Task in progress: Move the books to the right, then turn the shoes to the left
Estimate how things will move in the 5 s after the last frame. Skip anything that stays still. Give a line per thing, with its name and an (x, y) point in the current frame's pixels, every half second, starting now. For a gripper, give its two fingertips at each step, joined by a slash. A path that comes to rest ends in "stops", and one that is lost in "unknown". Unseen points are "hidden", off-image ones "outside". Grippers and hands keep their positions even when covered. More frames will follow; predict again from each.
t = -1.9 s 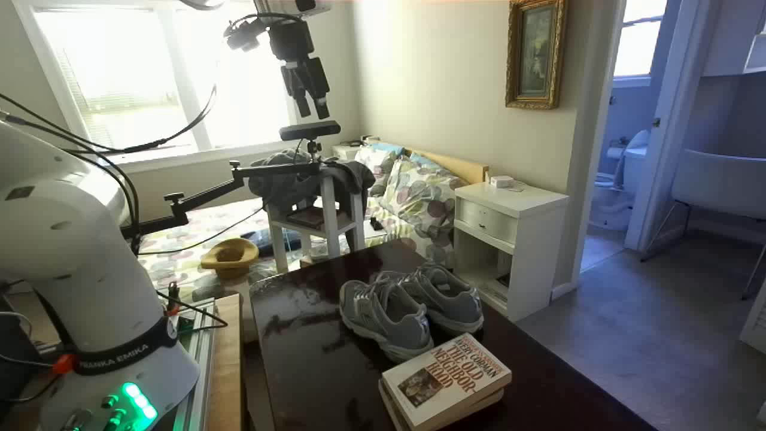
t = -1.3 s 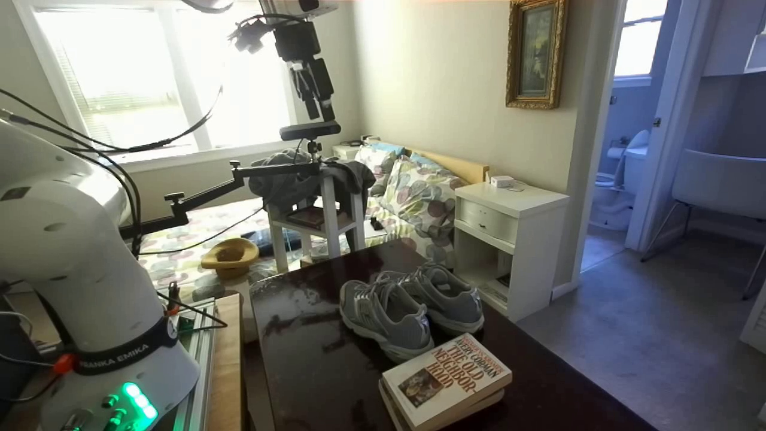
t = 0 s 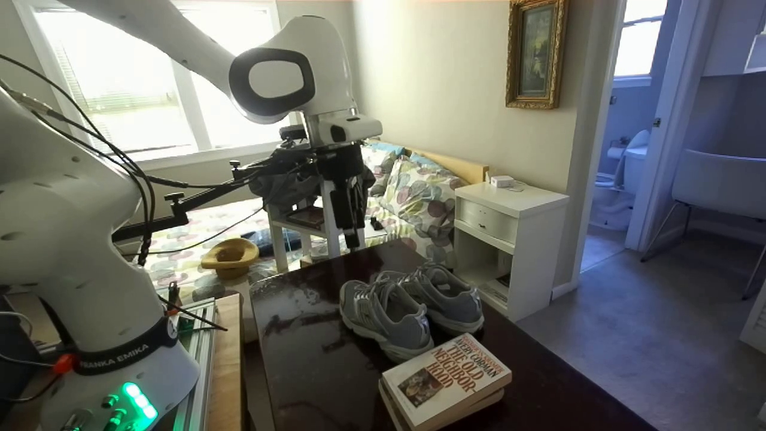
gripper: (355, 246)/(361, 228) (364, 245)/(363, 228) (373, 289)/(366, 264) (380, 328)/(369, 299) (388, 351)/(376, 324) (391, 353)/(386, 343) (395, 375)/(395, 375) (404, 403)/(404, 402) (408, 385)/(408, 385) (412, 363)/(412, 362) (415, 369)/(415, 369)

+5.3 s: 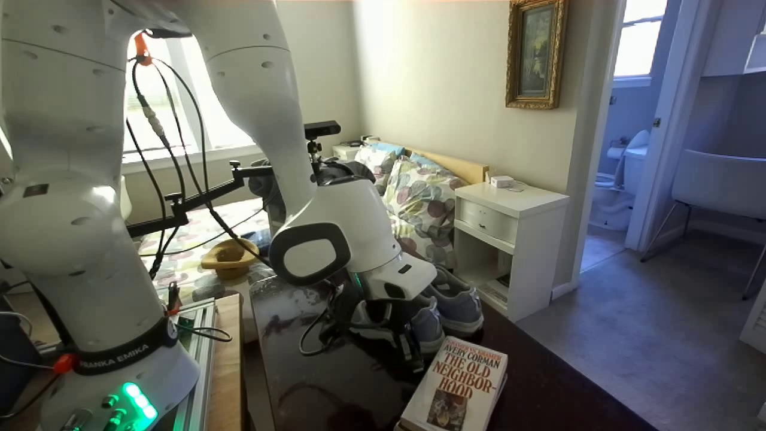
white paperback book with red title: (456, 389) (471, 392) (483, 394) (484, 393) (485, 393) (485, 393) (487, 393) (500, 396) (511, 400) stops
dark paperback book: (454, 402) (470, 405) (481, 407) (481, 407) (481, 407) (481, 407) (481, 407) hidden (506, 412) stops
gripper: (423, 376)/(423, 376) (430, 396)/(430, 396) (439, 407)/(439, 407) (442, 379)/(442, 378) (444, 372)/(444, 372) (437, 377)/(438, 376) (443, 381)/(443, 380) (454, 396)/(455, 396) (462, 415)/(463, 414) (454, 385)/(454, 385) (445, 375)/(445, 375)

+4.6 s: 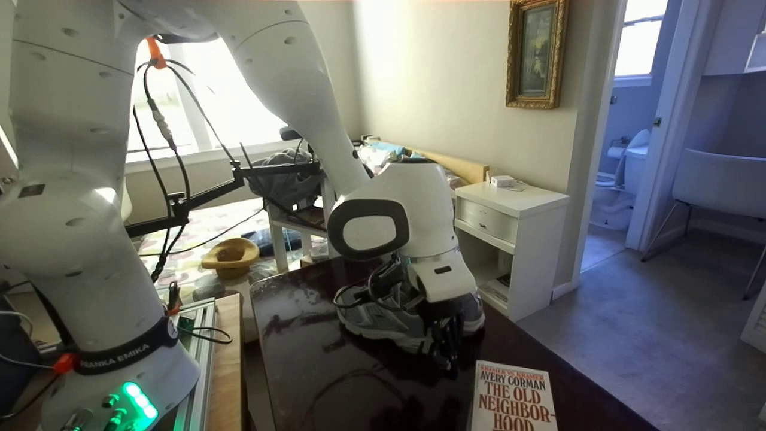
white paperback book with red title: (512, 400) (512, 400) (512, 400) (512, 400) (526, 404) (536, 406) (544, 407) stops
dark paperback book: (506, 412) (506, 412) (506, 412) (506, 412) (519, 414) (528, 416) (534, 417) stops
gripper: (451, 377)/(451, 377) (445, 378)/(445, 377) (454, 393)/(455, 393) (458, 414)/(458, 414) (472, 430)/(472, 429) outside outside outside (484, 356)/(484, 356) (437, 320)/(442, 312) (400, 306)/(416, 285)

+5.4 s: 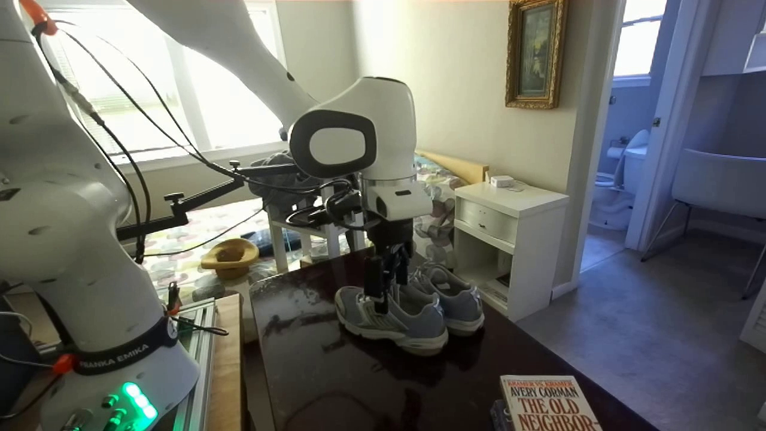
gray sneaker: (391, 318) (391, 318) (391, 318) (391, 318) (391, 318) (393, 321) (394, 326) (389, 332) (388, 349) (388, 371) (378, 387)
gripper: (384, 312)/(403, 286) (390, 325)/(409, 297) (398, 341)/(413, 310) (408, 345)/(421, 313) (410, 348)/(419, 323) (413, 343)/(416, 335) (422, 345)/(422, 341) (436, 332)/(434, 328) (442, 339)/(438, 337) (448, 345)/(443, 343) (437, 359)/(433, 357)

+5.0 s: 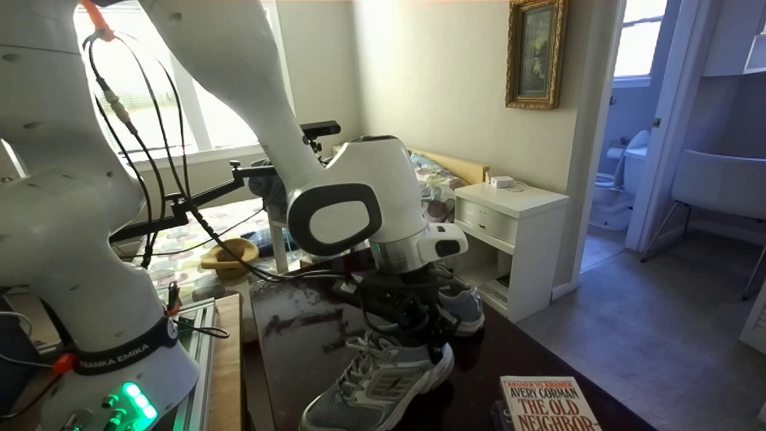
gripper: (437, 359)/(433, 357) (440, 374)/(434, 371) (463, 381)/(436, 361) (445, 349)/(417, 321) (426, 329)/(409, 300) (404, 334)/(406, 304) (414, 338)/(429, 308) (418, 341)/(433, 318) (423, 348)/(431, 340) (425, 363)/(431, 358) (437, 366)/(443, 361)

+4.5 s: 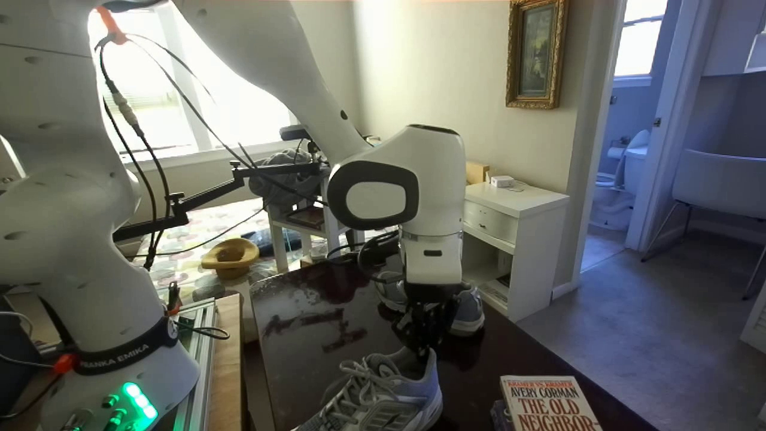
gray sneaker: (375, 400) (384, 399) (392, 395) (401, 392) (407, 389) stops
gripper: (425, 364)/(431, 359) (438, 365)/(445, 360) (453, 352)/(459, 347) (456, 345)/(463, 340) (457, 338)/(479, 321) (454, 308)/(481, 277) (441, 298)/(460, 269) (428, 315)/(445, 289) (432, 326)/(446, 301) (440, 322)/(446, 310) (444, 314)/(444, 311)

